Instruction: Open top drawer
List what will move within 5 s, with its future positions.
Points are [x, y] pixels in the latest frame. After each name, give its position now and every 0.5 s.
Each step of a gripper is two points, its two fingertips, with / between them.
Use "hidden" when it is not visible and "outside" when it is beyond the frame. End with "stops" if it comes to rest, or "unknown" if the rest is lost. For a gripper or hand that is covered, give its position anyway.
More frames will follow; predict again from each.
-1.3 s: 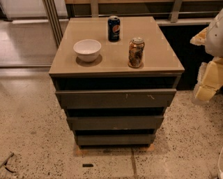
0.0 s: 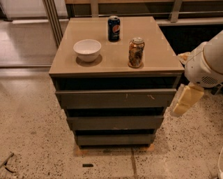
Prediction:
gray top drawer: [116, 96] [116, 96] [116, 96] [116, 96] [116, 96] [116, 96] [116, 96] [116, 96] [116, 96] [116, 98] [116, 103]
robot gripper with yellow fingers: [177, 57]/[175, 115] [169, 66]/[165, 118] [161, 74]/[156, 121] [153, 80]/[148, 123] [149, 79]/[143, 119] [144, 78]/[139, 116] [141, 80]/[137, 115] [139, 82]/[136, 116] [139, 85]/[137, 119] [141, 88]/[139, 123] [143, 93]/[142, 129]

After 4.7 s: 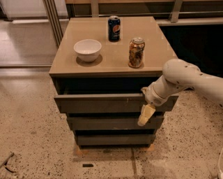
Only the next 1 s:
gray top drawer: [116, 100] [116, 105] [116, 110]
robot gripper with yellow fingers: [141, 89]/[140, 125] [144, 95]/[143, 131] [148, 100]/[146, 138]

